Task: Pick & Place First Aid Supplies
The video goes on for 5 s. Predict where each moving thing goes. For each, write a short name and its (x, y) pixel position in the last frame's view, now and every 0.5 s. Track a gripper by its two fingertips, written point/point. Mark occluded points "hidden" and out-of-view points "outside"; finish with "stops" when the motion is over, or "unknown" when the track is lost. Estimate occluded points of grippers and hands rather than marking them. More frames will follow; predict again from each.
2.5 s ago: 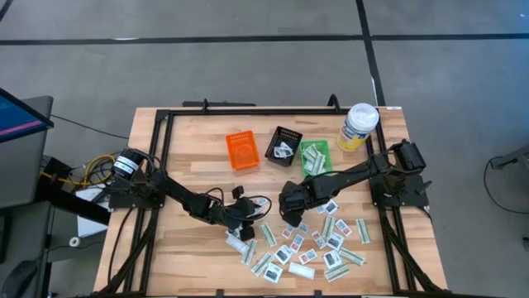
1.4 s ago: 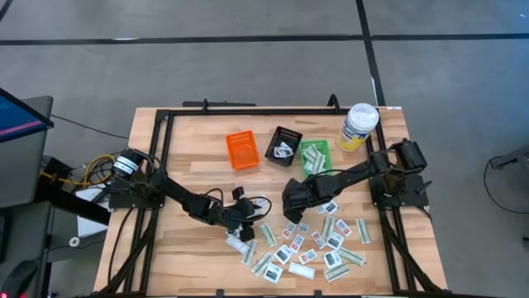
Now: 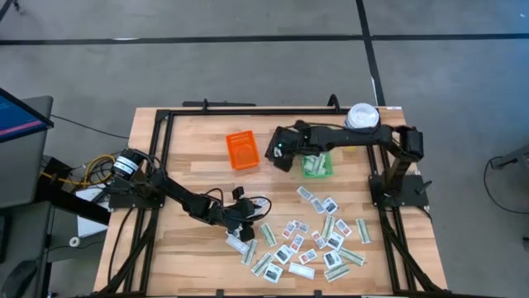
red and white packet: (260, 203) (260, 202) (260, 201) (260, 200) (260, 200) (260, 199) (249, 163) (246, 153) stops
robot's left gripper: (262, 208)/(263, 215) (262, 208)/(263, 215) (255, 198)/(257, 206) (253, 195)/(255, 200) (256, 196)/(256, 196) (256, 196)/(256, 196) (244, 161)/(244, 161) (234, 145)/(236, 147) (251, 189)/(252, 193) (247, 204)/(249, 208) (247, 208)/(249, 212)
robot's right gripper: (284, 147)/(285, 146) (279, 161)/(282, 154) (289, 185)/(291, 178) (290, 201)/(291, 195) (274, 197)/(276, 191) (266, 199)/(268, 194) stops

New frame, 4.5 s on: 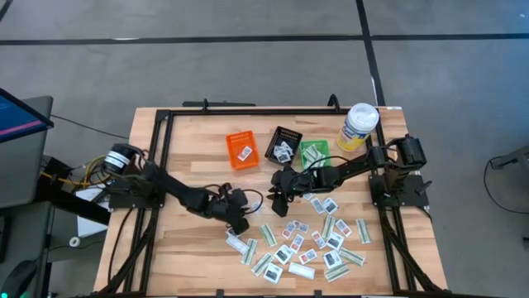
red and white packet: (255, 208) (255, 207) (255, 207) (255, 207) (253, 198) (245, 159) (241, 150) stops
square packet with dark label: (235, 231) (235, 231) (235, 231) (235, 231) (235, 231) (235, 231) (235, 231) (235, 231) (237, 226) (241, 218) (247, 205)
robot's left gripper: (247, 204)/(249, 208) (247, 208)/(249, 212) (247, 207)/(249, 211) (247, 208)/(247, 209) (249, 199)/(249, 199) (238, 156)/(239, 156) (243, 165)/(246, 169) (240, 221)/(240, 228) (239, 223)/(239, 229) (240, 223)/(240, 223) (249, 197)/(249, 197)

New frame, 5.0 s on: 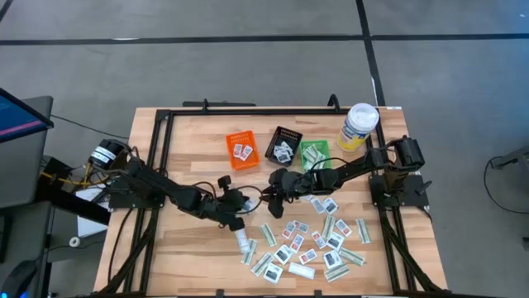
robot's left gripper: (249, 197)/(249, 197) (251, 192)/(252, 192) (254, 192)/(254, 192) (256, 195)/(256, 195) (255, 200)/(256, 208) (255, 202)/(256, 213) (258, 206)/(259, 207) (258, 205)/(258, 206) (258, 208)/(258, 208) (256, 210)/(256, 211) (255, 208)/(255, 213)
robot's right gripper: (259, 199)/(261, 194) (255, 201)/(257, 196) (253, 201)/(255, 196) (255, 201)/(255, 201) (262, 207)/(262, 207) stops

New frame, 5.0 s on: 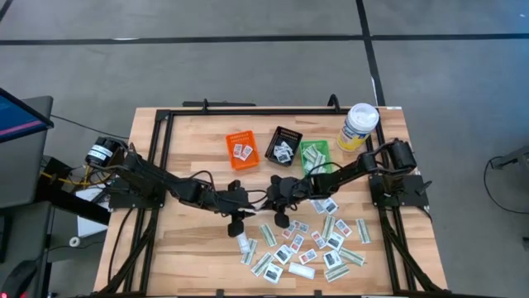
square packet with dark label: (255, 209) (254, 208) (253, 208) (253, 207) (258, 204) (268, 182) (281, 149) stops
robot's left gripper: (255, 208)/(255, 213) (254, 207)/(255, 216) (256, 205)/(256, 210) (253, 210)/(253, 210) (248, 217)/(248, 218) (251, 212)/(251, 212) (252, 207)/(252, 207) (250, 217)/(250, 218) (241, 232)/(241, 238) (241, 248)/(239, 255) (245, 251)/(243, 259)
robot's right gripper: (260, 210)/(260, 210) (257, 211)/(257, 211) (256, 211)/(256, 211) (257, 207)/(257, 207) (260, 204)/(260, 204) (275, 175)/(275, 175) (281, 156)/(282, 156) (278, 151)/(280, 148) (271, 186)/(271, 182) (272, 201)/(272, 196) (272, 199)/(272, 194)

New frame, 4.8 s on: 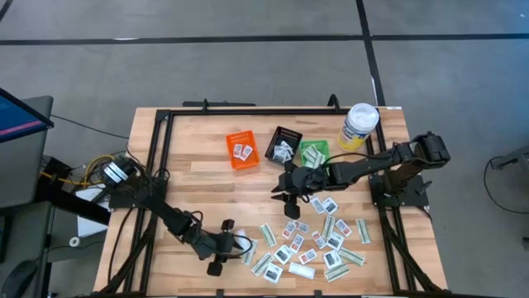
long white wrapped bandage: (242, 241) (244, 240) (246, 240) (251, 225) (259, 204) (259, 204) (261, 200) (263, 200) (267, 199) hidden hidden
robot's left gripper: (243, 251)/(241, 259) (246, 251)/(244, 259) (248, 250)/(248, 250) (255, 225)/(255, 225) (260, 205)/(260, 205) (261, 205)/(261, 205) (262, 202)/(262, 202) (262, 199)/(262, 199) stops
robot's right gripper: (272, 199)/(272, 194) (272, 199)/(272, 194) (272, 200)/(272, 195) (268, 218)/(267, 212) (264, 209)/(264, 203) (265, 209)/(264, 201) (262, 199)/(262, 195) (266, 204)/(266, 203) (270, 202)/(270, 202) (298, 168)/(298, 168) (312, 151)/(312, 151)

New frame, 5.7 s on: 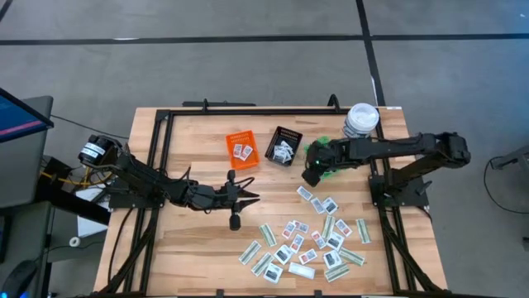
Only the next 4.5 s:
green-striped wrapped bandage: (268, 235) (268, 235) (268, 236) (269, 238) (269, 238) (269, 238) (268, 237) (268, 229) (267, 211) (266, 202)
robot's left gripper: (260, 196)/(260, 199) (259, 211)/(258, 214) (257, 217)/(256, 219) (256, 217)/(256, 219) (256, 217)/(256, 219) (256, 217)/(256, 219) (256, 217)/(256, 219) (256, 217)/(256, 219) (257, 212)/(257, 217) (262, 202)/(263, 208)
robot's right gripper: (310, 167)/(313, 163) (282, 218)/(282, 212) (270, 241)/(269, 230) (272, 243)/(271, 236) (272, 240)/(272, 240) (270, 241)/(270, 240) (270, 243)/(269, 236) (270, 232)/(270, 232) (267, 206)/(267, 206) (266, 199)/(266, 199)

